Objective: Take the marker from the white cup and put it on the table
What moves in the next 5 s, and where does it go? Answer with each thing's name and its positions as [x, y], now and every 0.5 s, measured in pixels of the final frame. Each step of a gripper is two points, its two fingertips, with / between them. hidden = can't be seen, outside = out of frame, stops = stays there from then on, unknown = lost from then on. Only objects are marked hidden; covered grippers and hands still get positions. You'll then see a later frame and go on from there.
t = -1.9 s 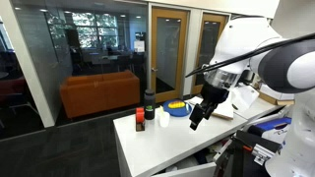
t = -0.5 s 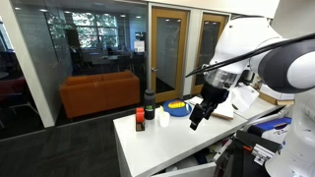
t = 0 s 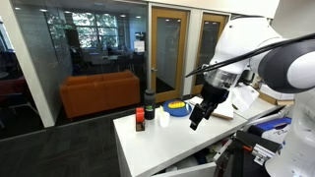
gripper: [204, 117]/[193, 126] [198, 116]/[186, 124] [185, 114]/[173, 120] [185, 106]/[172, 112] [181, 105]/[169, 110] [171, 102]/[159, 107] [168, 111]/[156, 116] stops

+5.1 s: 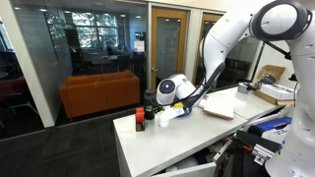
yellow marker: [163, 116] [163, 116] [163, 116] [163, 116] [163, 116] [163, 116] [162, 115] [162, 111] [164, 107] [167, 102] [170, 97]
gripper: [168, 108]/[156, 113] [168, 106]/[157, 110] [168, 106]/[157, 110] [167, 105]/[156, 109] [165, 106]/[155, 110] [162, 107]/[158, 109] [160, 107]/[159, 108] [159, 103]/[158, 104] [161, 99]/[159, 99] [164, 93]/[162, 94] [168, 88]/[166, 88]

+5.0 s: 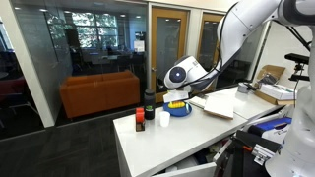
yellow marker: [170, 97] [177, 100] [183, 104] [185, 109] [188, 113] [191, 117] [190, 124] [190, 128] [189, 131] [188, 133] [187, 135]
gripper: [168, 88]/[166, 88] [176, 89]/[174, 90] [180, 96]/[179, 97] [182, 102]/[181, 102] [184, 106]/[182, 106] [186, 112]/[185, 113] [185, 118]/[184, 119] [184, 122]/[183, 123] [183, 124]/[182, 125] [182, 127]/[181, 128] [183, 126]/[179, 128]

